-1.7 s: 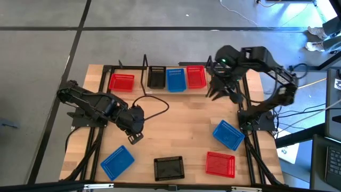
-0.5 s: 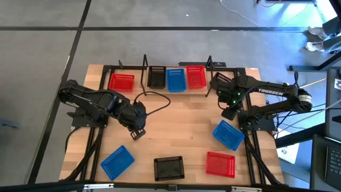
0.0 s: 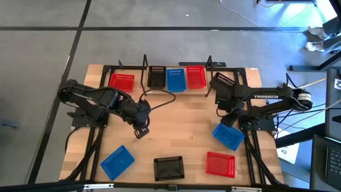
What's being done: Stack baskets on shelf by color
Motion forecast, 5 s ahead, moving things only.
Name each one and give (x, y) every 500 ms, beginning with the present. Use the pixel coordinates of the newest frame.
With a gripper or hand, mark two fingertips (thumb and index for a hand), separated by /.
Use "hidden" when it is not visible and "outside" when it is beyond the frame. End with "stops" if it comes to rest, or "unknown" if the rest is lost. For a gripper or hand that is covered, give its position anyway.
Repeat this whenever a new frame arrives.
blue plastic basket: (229, 135) (229, 135) (227, 134) (215, 124) (199, 103) (184, 84) (178, 80) (178, 78) (177, 78) stops
robot's left gripper: (145, 123)/(146, 124) (146, 121)/(147, 123) (146, 121)/(147, 123) (146, 121)/(147, 122) (149, 115)/(149, 116) (150, 113)/(150, 115) (151, 101)/(152, 102) stops
robot's right gripper: (230, 124)/(231, 122) (228, 126)/(229, 124) (224, 128)/(224, 127) (210, 114)/(210, 114) (199, 92)/(199, 92) (186, 72)/(186, 72) (183, 71)/(183, 71) (183, 70)/(183, 70) (180, 69)/(182, 69) (180, 70)/(182, 70) (184, 67)/(186, 66)

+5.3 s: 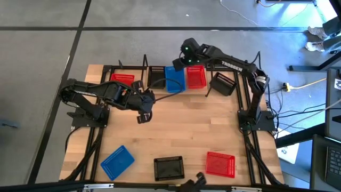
robot's left gripper: (151, 101)/(151, 102) (151, 99)/(151, 100) (151, 99)/(151, 100) (151, 99)/(152, 100) (151, 99)/(152, 100) (151, 99)/(152, 100) (139, 100)/(140, 101) (132, 126)/(133, 127) (127, 138)/(129, 139) (135, 151)/(135, 153) (162, 153)/(162, 154)
robot's right gripper: (178, 63)/(180, 63) (173, 65)/(173, 65) (174, 65)/(174, 65) (174, 69)/(174, 69) (171, 64)/(171, 64) (172, 67)/(172, 67) (183, 66)/(183, 66) (198, 68)/(198, 68) (206, 79)/(206, 79) (210, 88)/(210, 88) (210, 88)/(210, 88)

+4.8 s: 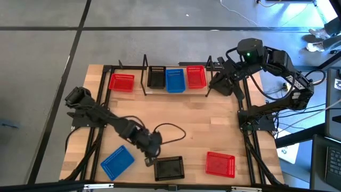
black plastic basket: (169, 169) (169, 169) (169, 169) (169, 167) (169, 165) (169, 162) (172, 141) (172, 97) (171, 82) stops
robot's left gripper: (155, 153)/(156, 154) (160, 154)/(160, 156) (159, 156)/(159, 158) (160, 158)/(160, 160) (161, 158)/(161, 159) (162, 156)/(162, 156) (161, 137)/(161, 137) (161, 96)/(161, 96) (159, 81)/(159, 81) stops
robot's right gripper: (210, 88)/(210, 88) (211, 89)/(211, 89) (211, 89)/(211, 89) (211, 88)/(211, 88) (210, 87)/(210, 87) (210, 85)/(210, 85) (209, 76)/(209, 76) (202, 71)/(202, 71) (188, 71)/(189, 67) (180, 74)/(181, 69) (178, 71)/(178, 71)

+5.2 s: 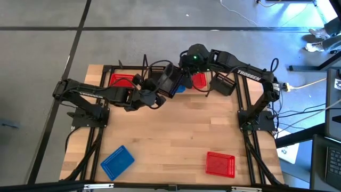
black plastic basket: (170, 82) (170, 81) (170, 81) (164, 79) (157, 75) (159, 73) (159, 75) (158, 77) (157, 80) stops
human hand: outside outside outside outside (180, 191)/(181, 187) (180, 185)/(182, 178) (179, 184)/(182, 176) (178, 182)/(180, 175) (175, 180)/(178, 175) outside outside
robot's left gripper: (159, 80)/(160, 81) (158, 77)/(161, 79) (161, 81)/(163, 84) (153, 81)/(156, 84) (148, 81)/(150, 84) (148, 81)/(150, 84) (148, 81)/(150, 84) (148, 81)/(150, 84) (148, 82)/(150, 84) (143, 91)/(145, 94) (142, 95)/(144, 97)
robot's right gripper: (178, 71)/(178, 71) (178, 71)/(178, 71) (178, 70)/(178, 70) (170, 67)/(170, 67) (162, 64)/(162, 64) (165, 61)/(165, 61) (164, 64)/(164, 64) (164, 66)/(165, 63) (163, 60)/(163, 57) (179, 71)/(178, 68) (210, 78)/(209, 74)

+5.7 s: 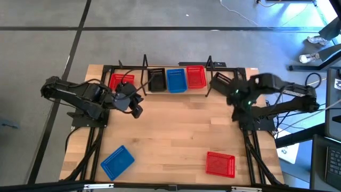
red plastic basket: (221, 164) (221, 164) (221, 164) (220, 165) (220, 166) (220, 165) (215, 147) (207, 117) (198, 88) (196, 79) (195, 76)
robot's right gripper: (233, 121)/(232, 119) (228, 143)/(227, 140) (225, 154)/(224, 151) (220, 157)/(220, 154) (218, 157)/(217, 154) (216, 156)/(216, 153) (214, 153)/(214, 153) (205, 129)/(205, 129) (201, 81)/(201, 81) (204, 65)/(204, 65) (202, 67)/(202, 67)

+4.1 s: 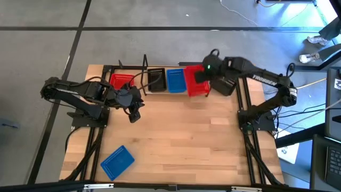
red plastic basket: (197, 82) (196, 78) (195, 75) (193, 75) (193, 76) stops
blue plastic basket: (117, 163) (117, 163) (117, 163) (117, 163) (117, 163) (117, 163) (117, 163) (117, 163) (117, 163) (122, 165) (131, 163)
robot's left gripper: (144, 102)/(145, 105) (144, 101)/(145, 104) (144, 101)/(145, 104) (144, 101)/(145, 104) (142, 101)/(143, 104) (132, 114)/(134, 116) (125, 137)/(125, 140) (128, 144)/(127, 147) (128, 148)/(126, 150) (131, 150)/(130, 153) (131, 151)/(131, 151)
robot's right gripper: (203, 75)/(204, 75) (203, 66)/(203, 66) (201, 67)/(201, 67) (198, 69)/(200, 69) (197, 63)/(199, 62) (194, 61)/(197, 60) (191, 72)/(192, 70) stops

